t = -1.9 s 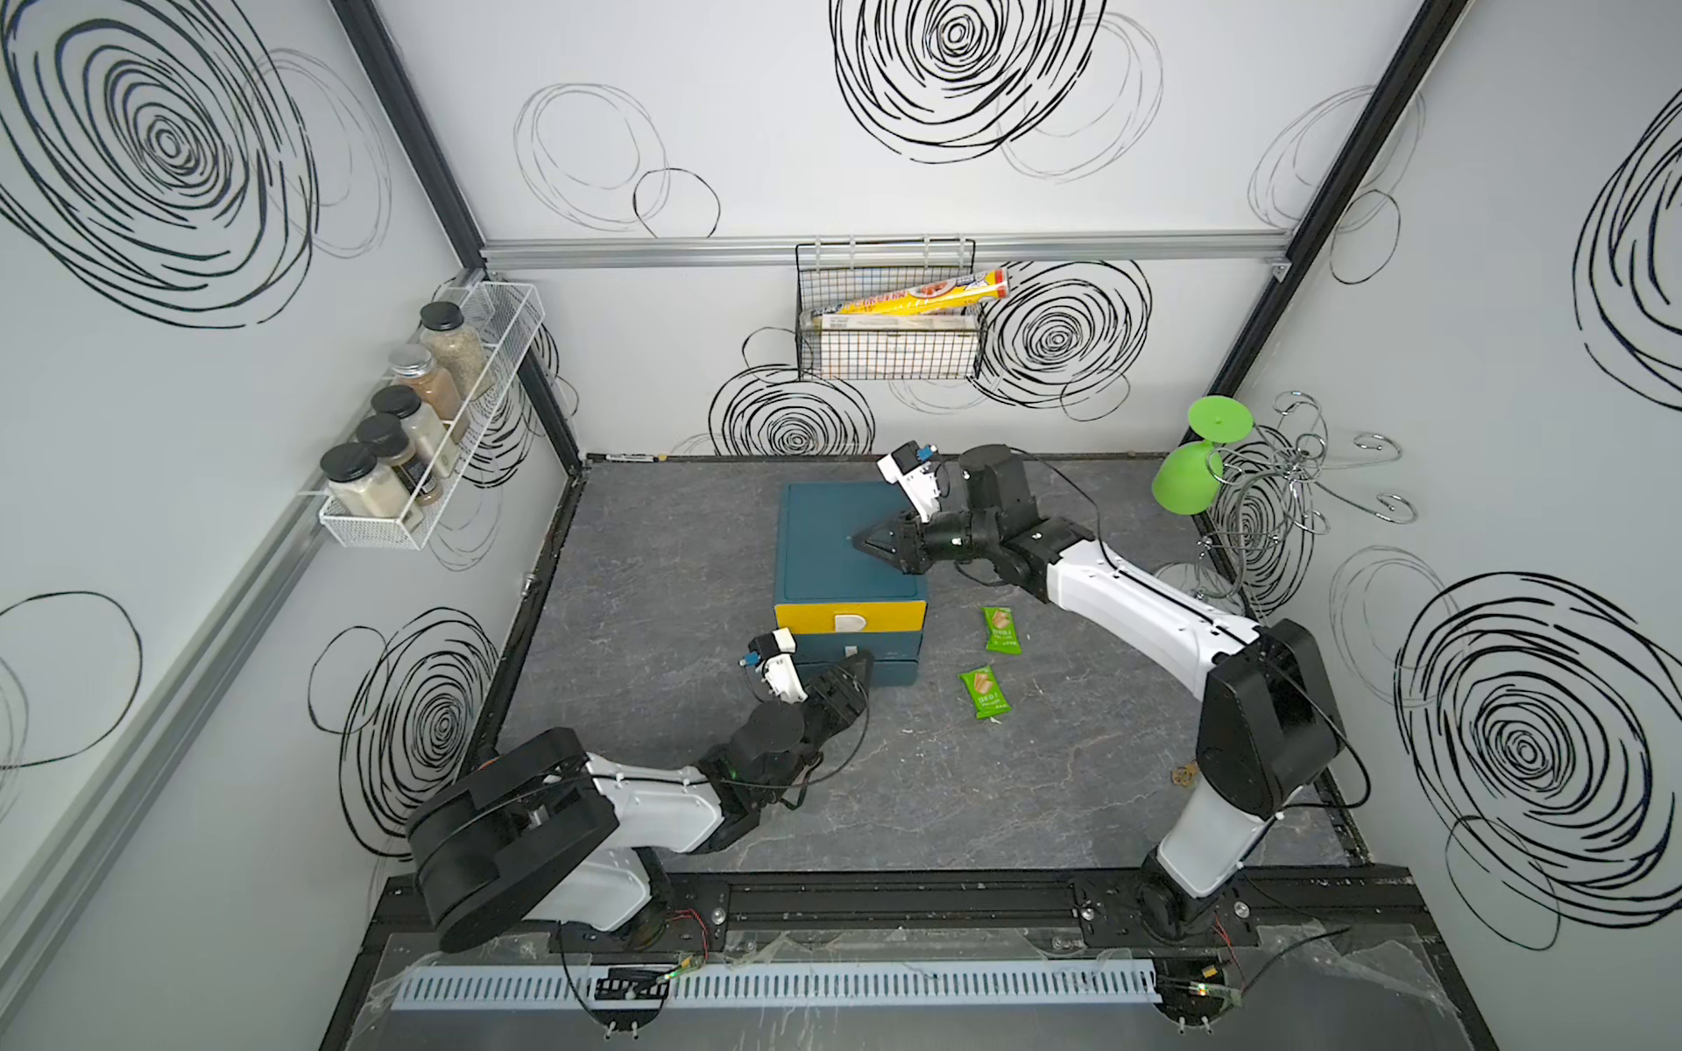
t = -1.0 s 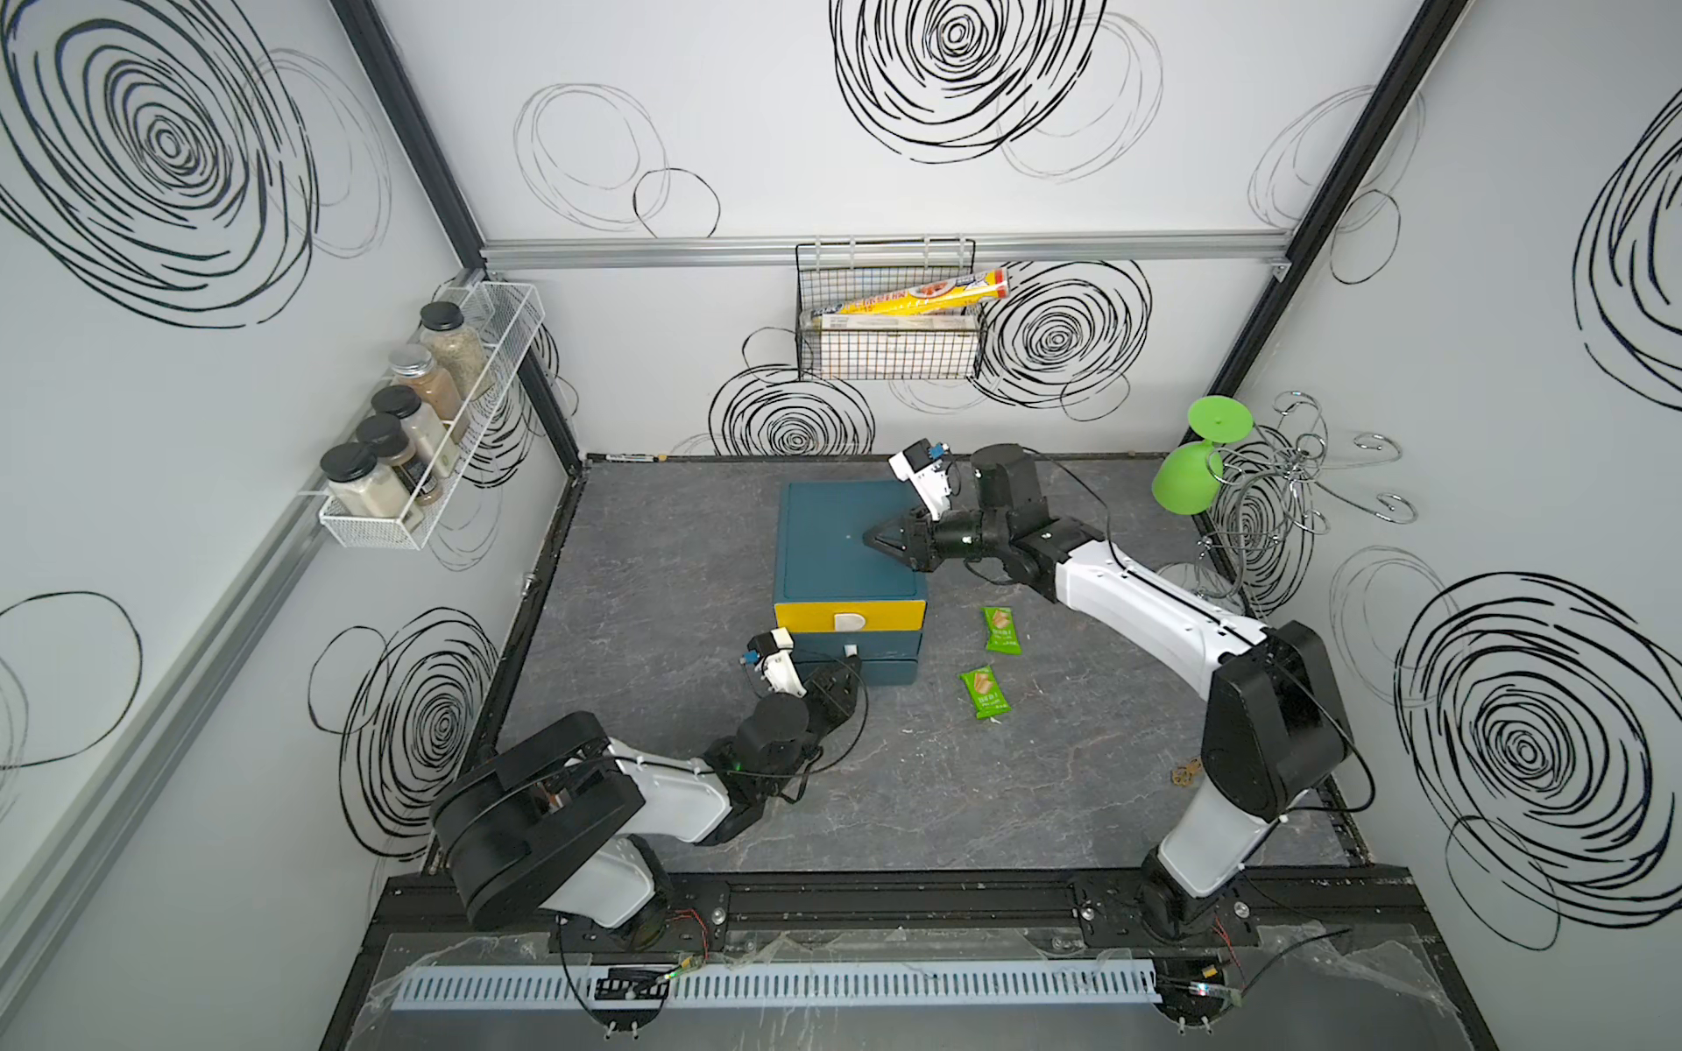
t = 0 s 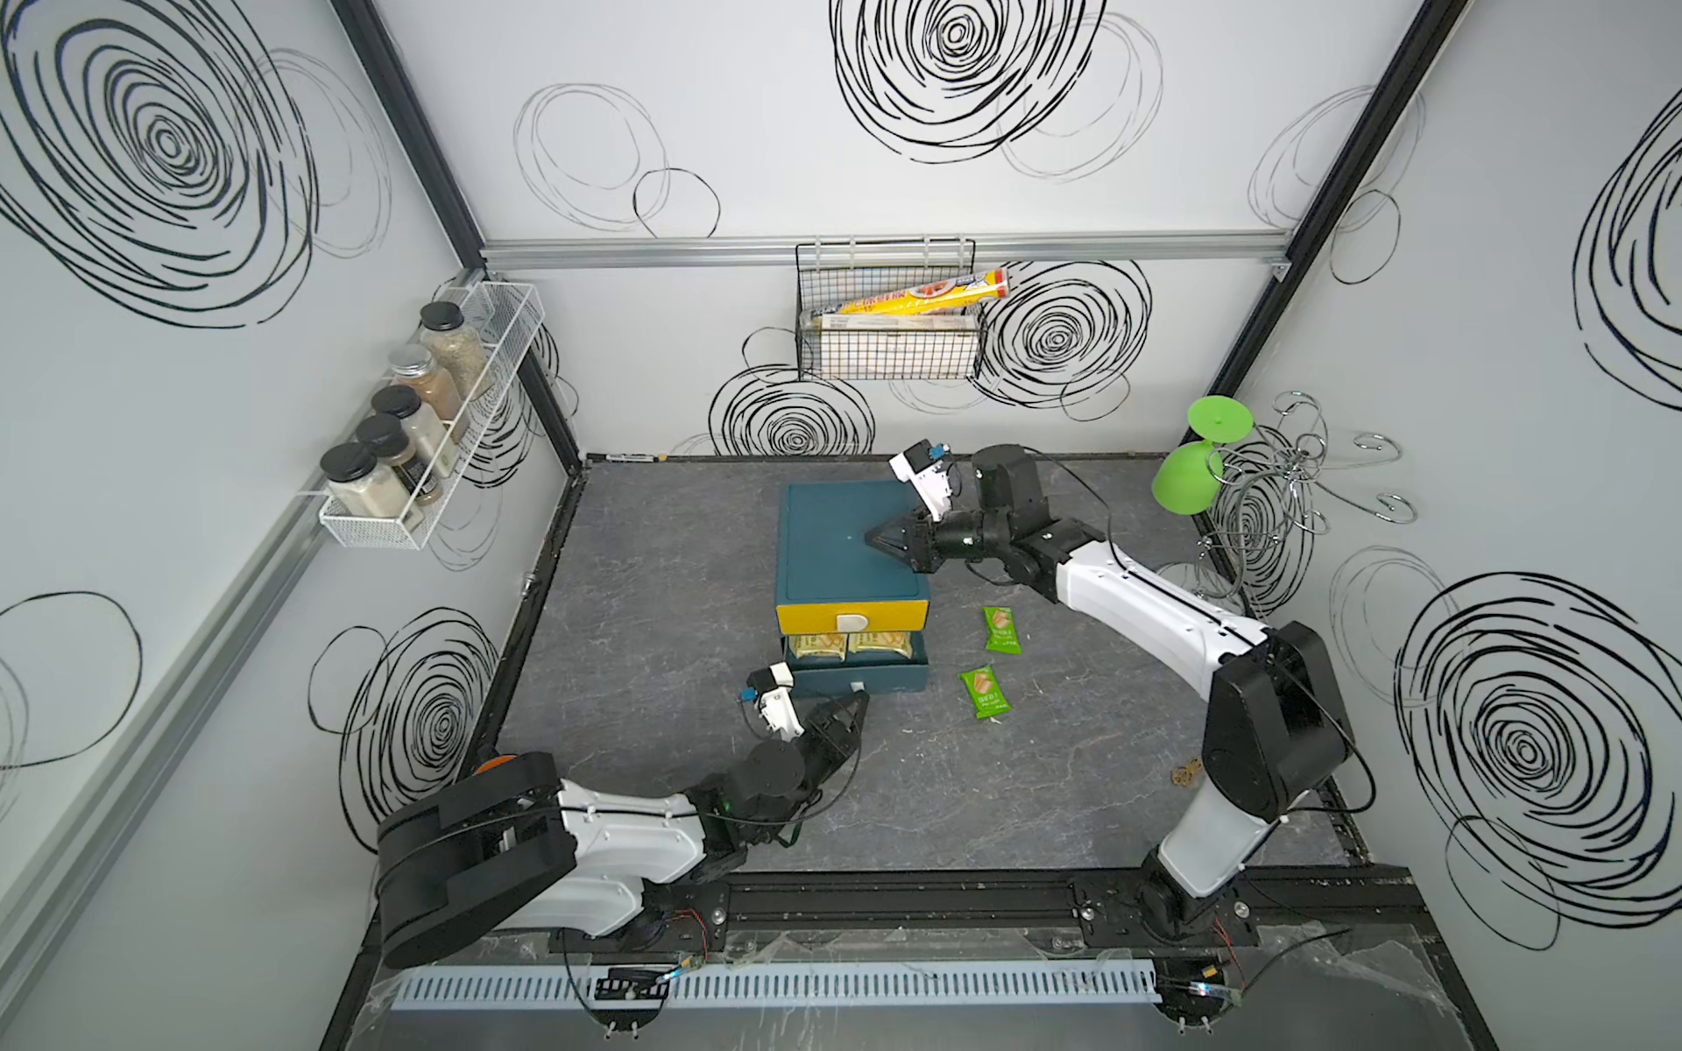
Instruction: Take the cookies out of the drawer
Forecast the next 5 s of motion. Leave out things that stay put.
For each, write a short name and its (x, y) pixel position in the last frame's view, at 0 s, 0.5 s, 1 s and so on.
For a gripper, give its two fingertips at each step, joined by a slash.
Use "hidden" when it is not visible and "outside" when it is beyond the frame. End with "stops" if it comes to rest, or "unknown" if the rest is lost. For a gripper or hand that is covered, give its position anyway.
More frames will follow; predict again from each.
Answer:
teal drawer with white tab: (854, 631) (858, 652) (862, 673) (866, 682) stops
yellow cookie packet: (880, 641) (884, 657) (888, 673) (892, 680) stops
yellow cookie packet: (817, 644) (821, 662) (825, 681) (827, 690) stops
robot's left gripper: (865, 698)/(867, 696) (870, 738)/(872, 736) (873, 750)/(875, 748) (880, 762)/(881, 761) (878, 776)/(893, 761) (875, 792)/(901, 767) (868, 707)/(928, 701) (883, 622)/(944, 675) (890, 626)/(927, 684) (889, 667)/(913, 720) (888, 660)/(911, 717)

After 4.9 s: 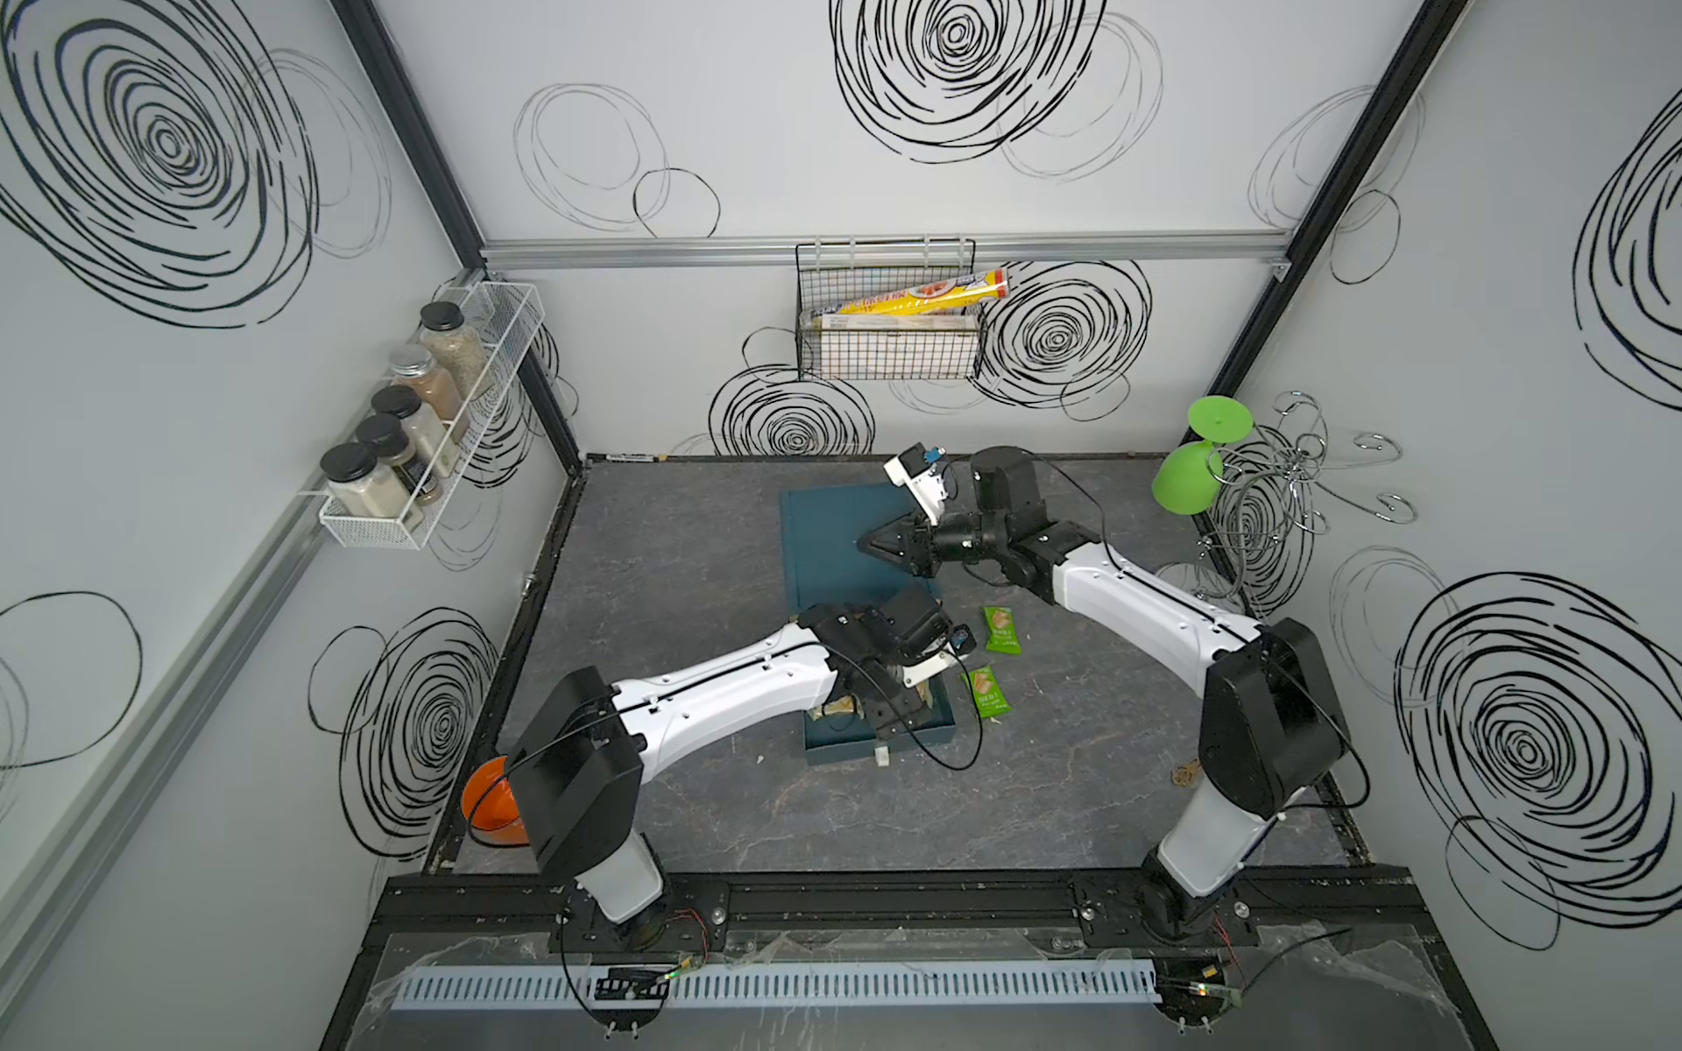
yellow cookie packet: (896, 686) (896, 691) (893, 688) (892, 673) (864, 647) hidden hidden (718, 681) hidden hidden hidden
robot's left gripper: (885, 660)/(910, 716) (888, 662)/(908, 718) (894, 666)/(906, 696) (900, 651)/(909, 674) (865, 611)/(880, 634) (704, 545)/(729, 554) (701, 645)/(721, 649) (668, 569)/(731, 570) (830, 620)/(878, 672) (839, 655)/(866, 709) (829, 685)/(848, 737)

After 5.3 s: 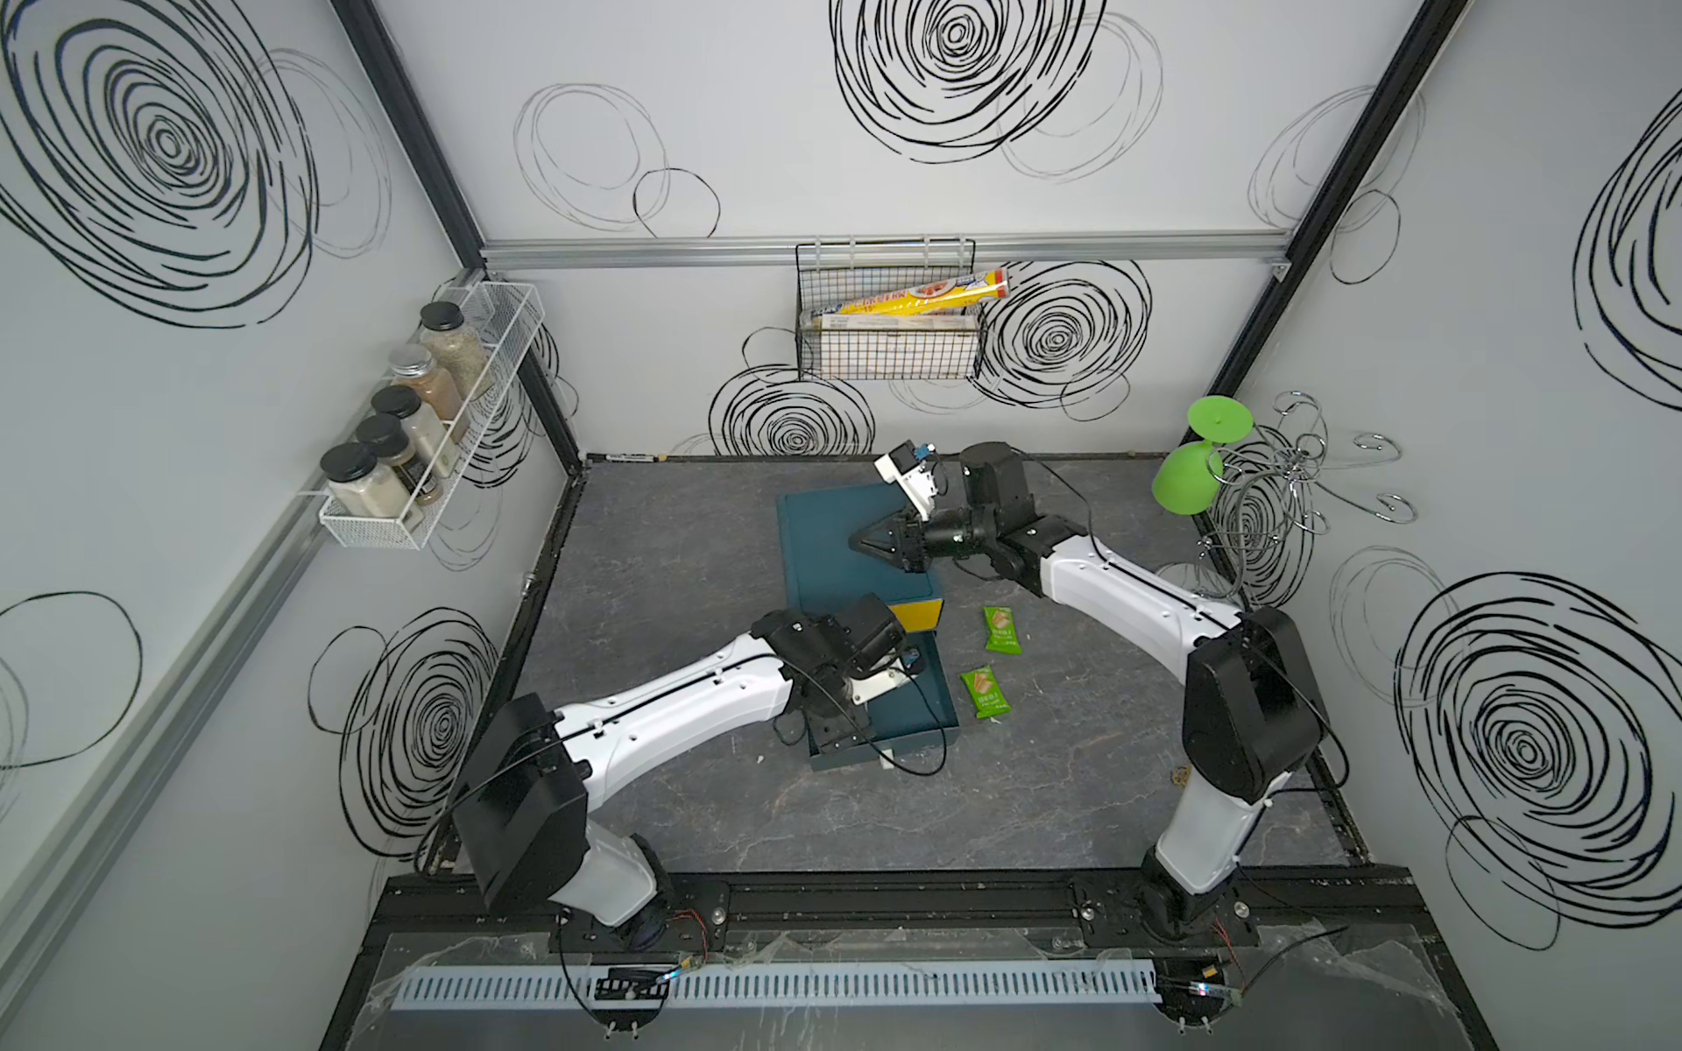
robot's left gripper: (831, 680)/(851, 734) (830, 680)/(849, 734) (833, 686)/(847, 726) (834, 681)/(844, 708) (868, 647)/(880, 677) (730, 569)/(756, 589) (668, 597)/(694, 601) (651, 659)/(698, 657) (661, 537)/(727, 532) (797, 491)/(840, 499) (844, 540)/(847, 541)
robot's right gripper: (851, 542)/(854, 539) (851, 543)/(854, 540) (851, 543)/(853, 540) (851, 542)/(853, 539) (851, 541)/(854, 538) (851, 541)/(853, 538) (851, 542)/(853, 539) (850, 542)/(853, 539) (850, 539)/(857, 532) (918, 512)/(929, 506) (963, 700)/(964, 701)

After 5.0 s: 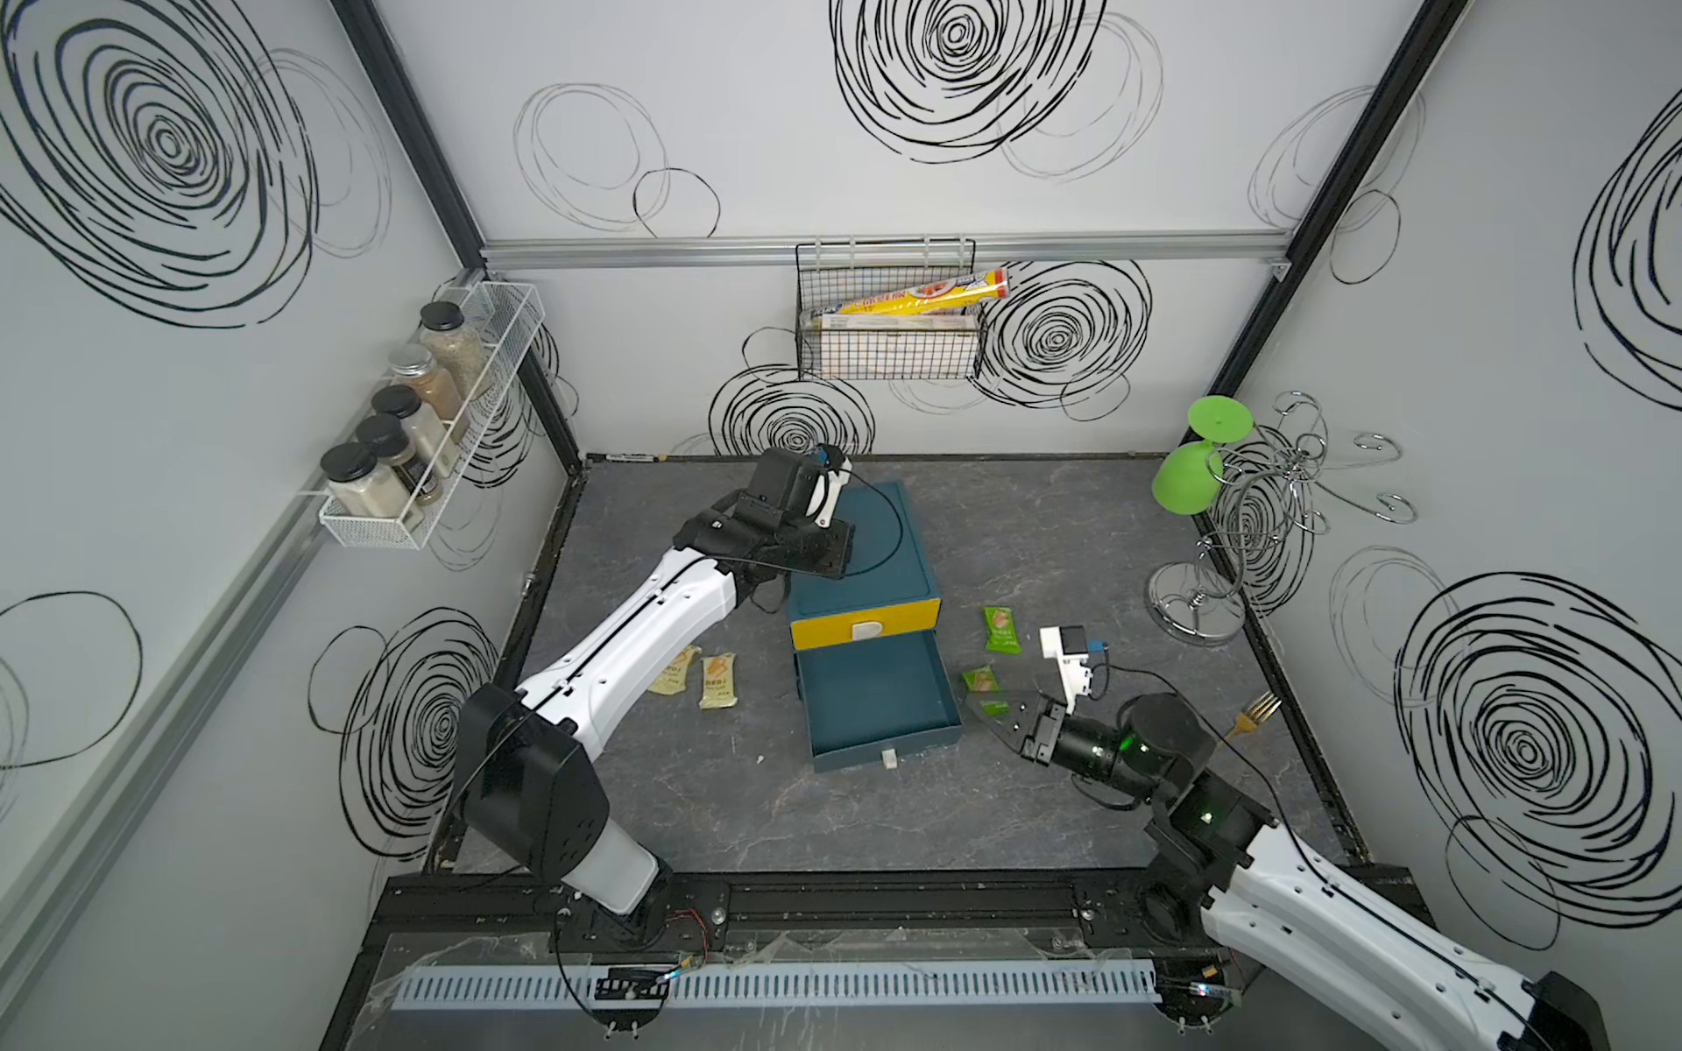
teal drawer with white tab: (878, 696) (878, 696) (878, 696) (875, 692) (866, 682) (863, 645) (858, 618) stops
robot's right gripper: (963, 700)/(964, 701) (936, 772)/(936, 772) (913, 769)/(913, 769) (879, 772)/(880, 773) (874, 753)/(874, 754) (873, 700)/(873, 701) (863, 666)/(863, 667) (856, 660)/(857, 669) (850, 701)/(853, 711) stops

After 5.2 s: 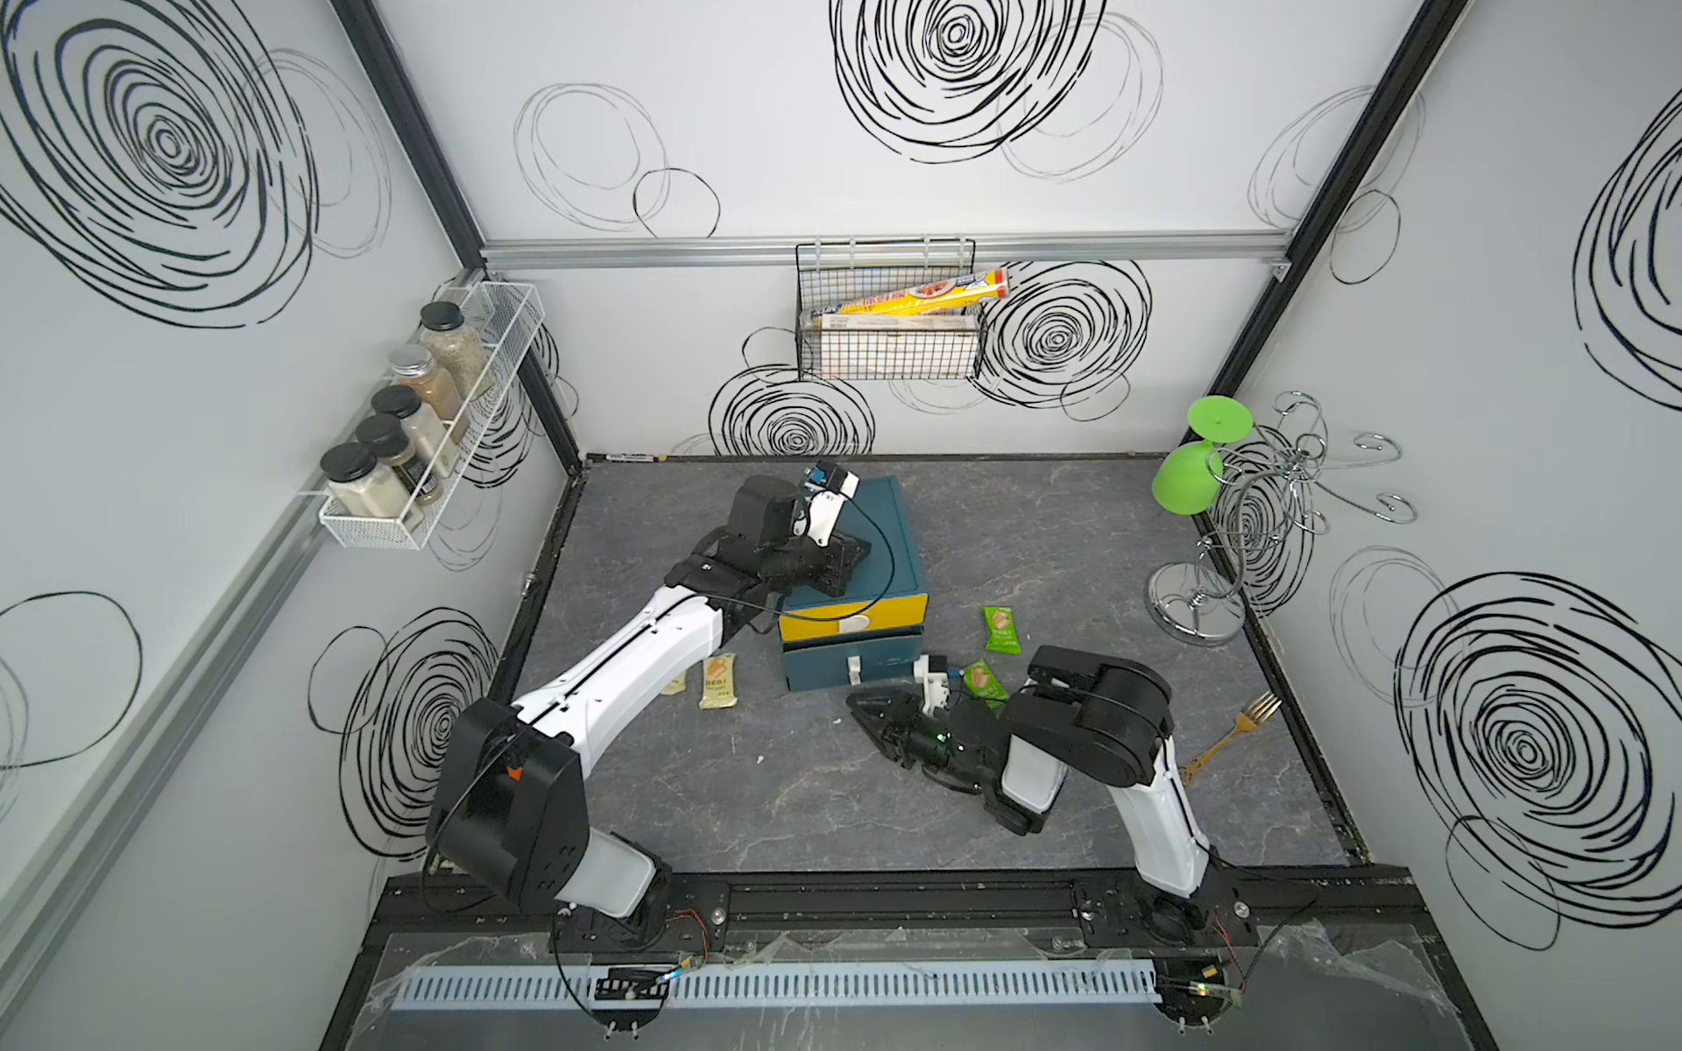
teal drawer with white tab: (851, 625) (850, 624) (849, 623) (849, 623) (849, 623) (850, 637) (855, 673) (858, 708) (859, 730) stops
black cookie packet with white print: hidden hidden hidden hidden hidden (886, 662) (887, 684) (891, 715) (891, 738) stops
black packet with cookie picture: hidden hidden hidden hidden hidden (831, 667) (834, 689) (837, 720) (833, 741) stops
robot's right gripper: (850, 697)/(855, 708) (863, 696)/(866, 709) (860, 687)/(863, 699) (856, 677)/(858, 688) (857, 672)/(857, 677) (856, 688)/(856, 689) (867, 736)/(867, 737) (874, 773)/(875, 774) (867, 794)/(868, 794) (871, 792)/(878, 810) (895, 799)/(899, 820)

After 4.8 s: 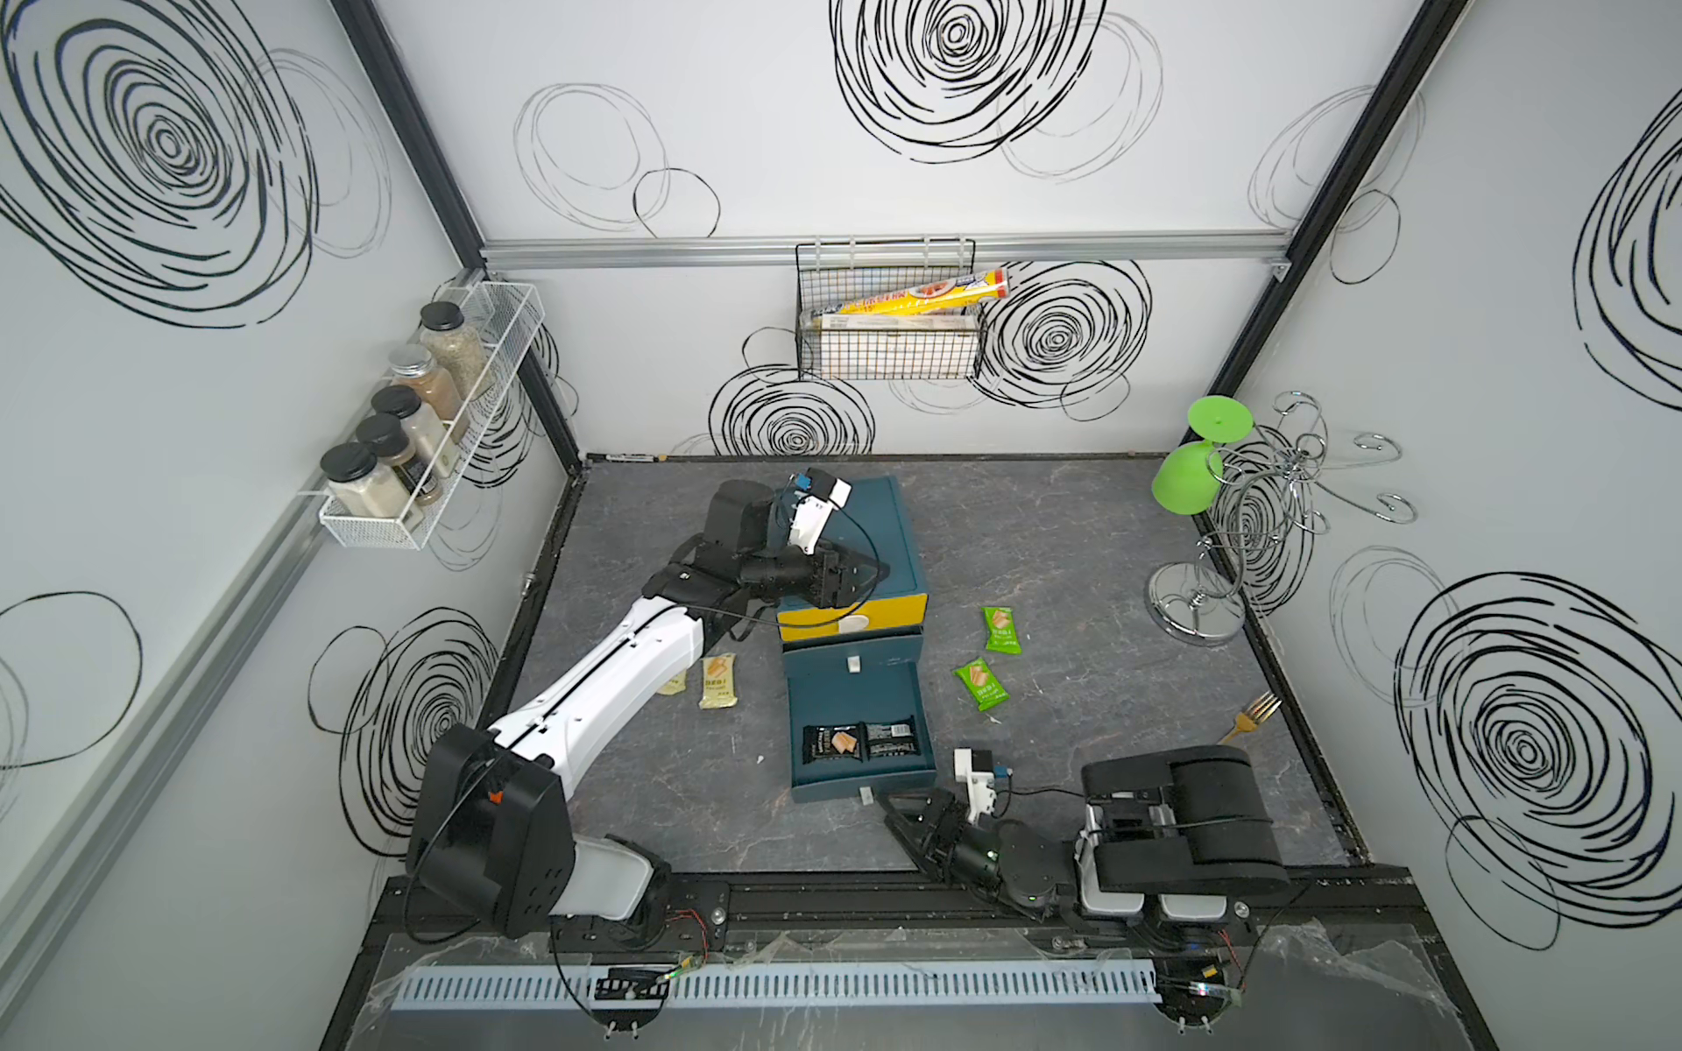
black cookie packet with white print: (891, 738) (891, 738) (891, 738) (891, 738) (891, 738) (892, 739) (894, 741) (896, 743) (907, 735) (962, 681) (1014, 628)
robot's left gripper: (860, 560)/(887, 571) (851, 548)/(890, 556) (838, 513)/(882, 524) (836, 513)/(883, 524) (843, 529)/(887, 540) (847, 530)/(889, 541) (851, 529)/(890, 539) (849, 528)/(888, 537) (850, 528)/(887, 537) (846, 522)/(883, 529) (848, 484)/(891, 493)
robot's right gripper: (880, 796)/(887, 818) (919, 754)/(910, 764) (923, 724)/(972, 683) (881, 736)/(903, 671) (875, 752)/(881, 691) (879, 774)/(882, 716) (889, 784)/(892, 728) (892, 760)/(894, 723) (895, 739)/(897, 714) (903, 711)/(908, 686) (1008, 623)/(1026, 614)

